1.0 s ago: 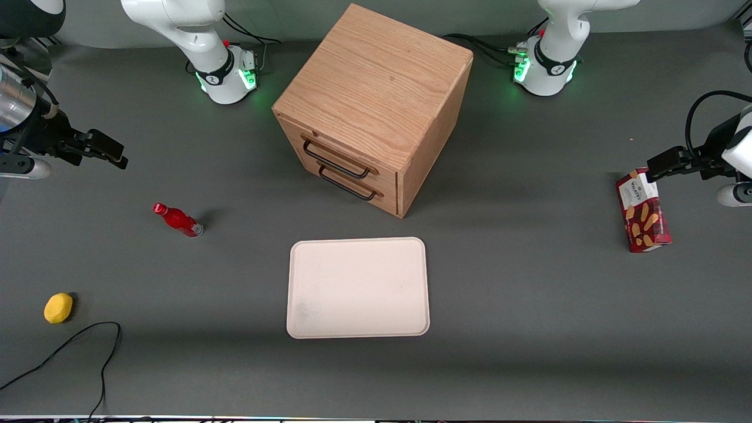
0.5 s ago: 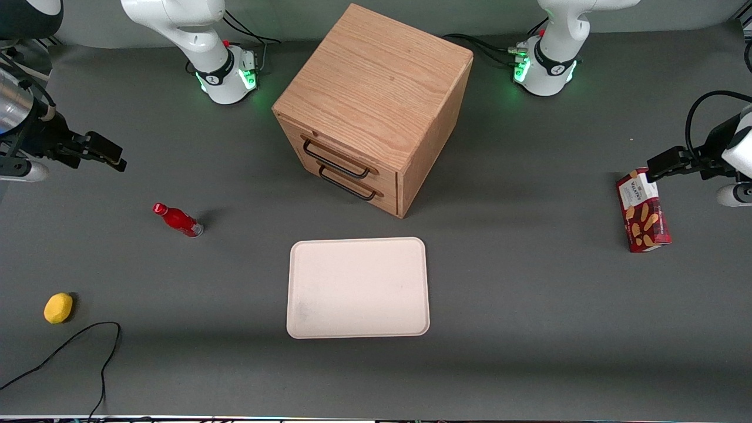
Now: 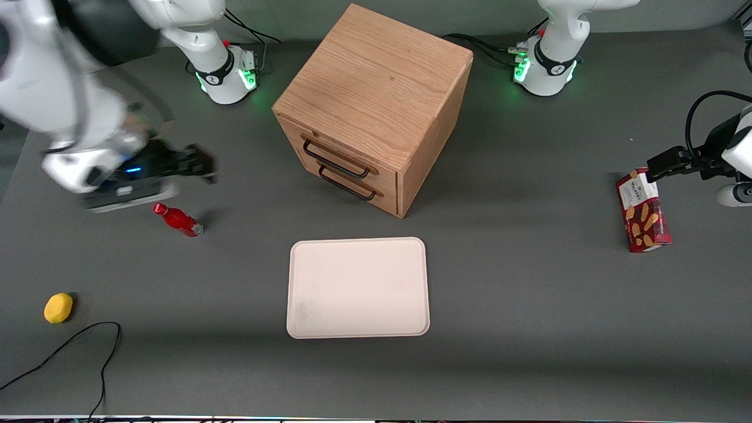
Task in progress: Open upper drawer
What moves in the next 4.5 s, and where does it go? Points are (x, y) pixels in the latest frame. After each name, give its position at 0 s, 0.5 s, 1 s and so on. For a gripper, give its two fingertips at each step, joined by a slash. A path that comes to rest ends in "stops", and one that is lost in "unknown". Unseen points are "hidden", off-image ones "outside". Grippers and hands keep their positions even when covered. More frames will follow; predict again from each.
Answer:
upper wooden drawer: (362, 118) (362, 118) (362, 118) (362, 118) (361, 119) (354, 130) (335, 161) (324, 179) (315, 194) (315, 194)
gripper: (166, 190)/(210, 181) (270, 157)/(307, 131) (291, 172)/(314, 138) (304, 186)/(324, 153) (319, 193)/(337, 161) (310, 211)/(330, 181) (286, 245)/(310, 216) (265, 269)/(292, 241) (253, 279)/(280, 251) (230, 269)/(262, 238)

